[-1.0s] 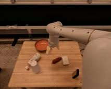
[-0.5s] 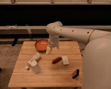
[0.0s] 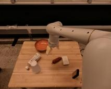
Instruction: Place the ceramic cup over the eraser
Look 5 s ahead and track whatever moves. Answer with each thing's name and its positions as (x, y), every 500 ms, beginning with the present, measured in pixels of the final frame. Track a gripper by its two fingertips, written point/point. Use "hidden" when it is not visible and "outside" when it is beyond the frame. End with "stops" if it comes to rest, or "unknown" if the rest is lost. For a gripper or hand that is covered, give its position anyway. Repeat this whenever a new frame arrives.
robot's right gripper: (48, 55)/(57, 49) (48, 55)/(57, 49) (48, 55)/(57, 49) (48, 55)/(57, 49) (46, 55)/(56, 49) (35, 62)/(43, 52) (26, 67)/(34, 56) (28, 69)/(35, 58) (29, 69)/(37, 59) (31, 70)/(38, 60) (33, 68)/(37, 62)

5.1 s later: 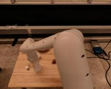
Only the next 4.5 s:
white ceramic cup: (37, 66) (39, 65) (45, 64) (57, 64) (68, 64) (74, 66) (79, 69) (76, 73) (74, 75) (71, 74)
robot's right gripper: (34, 67)/(37, 63) (36, 64)/(37, 63) (45, 61)/(45, 60) (57, 61)/(58, 60) (70, 60)/(71, 60) (76, 63)/(77, 62) (80, 66)/(81, 65) (75, 71)/(82, 68) (69, 74)/(81, 69) (69, 73)/(81, 68)

